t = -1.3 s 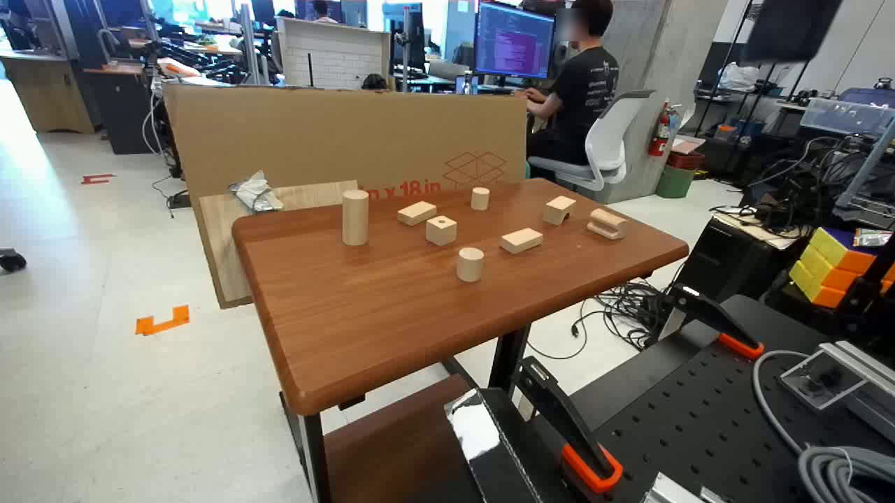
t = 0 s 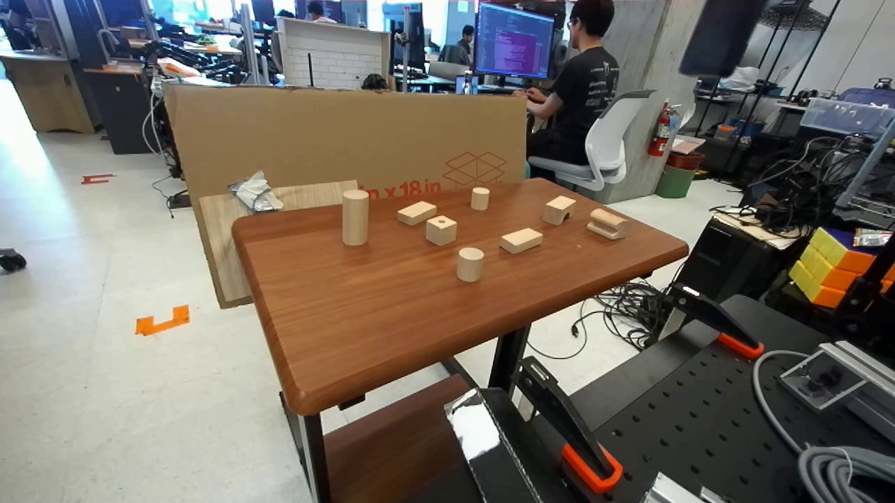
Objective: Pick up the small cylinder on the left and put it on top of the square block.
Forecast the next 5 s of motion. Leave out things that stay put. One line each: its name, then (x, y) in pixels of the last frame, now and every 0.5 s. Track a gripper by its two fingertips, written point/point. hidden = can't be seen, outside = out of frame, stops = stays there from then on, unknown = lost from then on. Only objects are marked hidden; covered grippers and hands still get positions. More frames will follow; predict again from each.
small wooden cylinder: (470, 264) (470, 264) (470, 264) (470, 264) (470, 264) (470, 264) (470, 264) (470, 264) (463, 259) (458, 217) (459, 199)
gripper: (713, 63)/outside (575, 140)/(451, 123) (545, 176)/(447, 174) (533, 194)/(449, 195) (524, 215)/(450, 218) (509, 247)/(438, 255) (497, 255)/(427, 265) (484, 262)/(442, 269) (471, 258)/(448, 260) (468, 216)/(444, 216) (471, 197)/(448, 196)

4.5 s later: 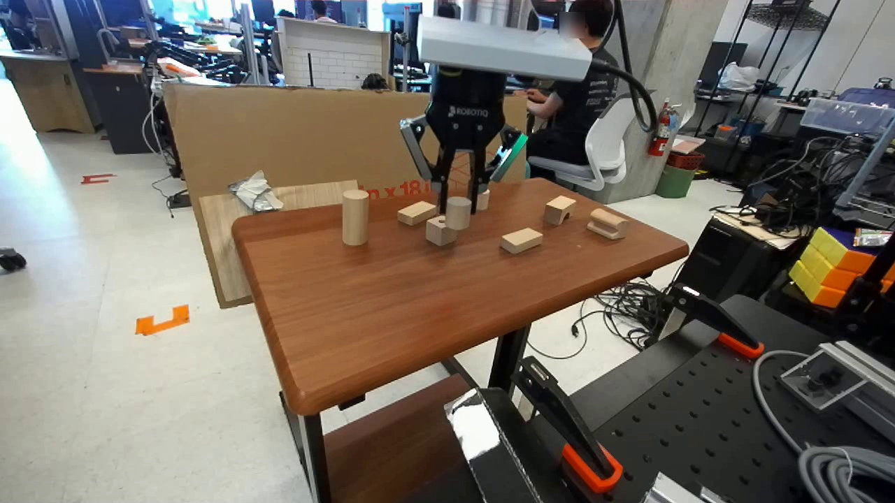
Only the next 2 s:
small wooden cylinder: (457, 214) (459, 198) (452, 201) (444, 206) (438, 210)
gripper: (469, 213)/(444, 213) (470, 197)/(447, 196) (457, 199)/(435, 198) (453, 205)/(431, 204) (449, 209)/(427, 208)

